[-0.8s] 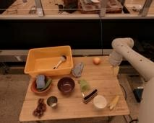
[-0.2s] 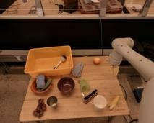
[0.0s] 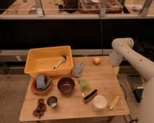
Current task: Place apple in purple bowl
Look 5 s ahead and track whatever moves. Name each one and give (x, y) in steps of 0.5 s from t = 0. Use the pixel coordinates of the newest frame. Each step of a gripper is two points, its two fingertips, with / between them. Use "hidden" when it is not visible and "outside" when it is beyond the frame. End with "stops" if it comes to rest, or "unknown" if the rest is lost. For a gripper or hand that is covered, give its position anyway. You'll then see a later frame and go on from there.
robot's right gripper: (113, 75)/(104, 63) (113, 75)/(104, 63) (113, 75)/(104, 63) (113, 74)/(105, 61) (111, 67)/(105, 53) (111, 66)/(106, 53) (109, 64)/(103, 51) (104, 66)/(98, 53) (103, 66)/(97, 54) (102, 66)/(96, 54) (100, 65)/(94, 53)

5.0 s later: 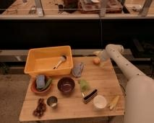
red-orange apple: (97, 61) (97, 61) (96, 61) (96, 61) (97, 60) (98, 59) (97, 59) (89, 66) (87, 68) (83, 71) (75, 76)
robot's right gripper: (100, 65)/(94, 53) (99, 64)/(93, 53) (100, 64)/(93, 53) (97, 63)/(93, 56) (97, 62)/(94, 57) (99, 59)/(96, 54) (98, 61)/(95, 55) (89, 69)/(85, 63) (88, 68)/(85, 65) (83, 69)/(82, 67) (68, 75)/(66, 73)

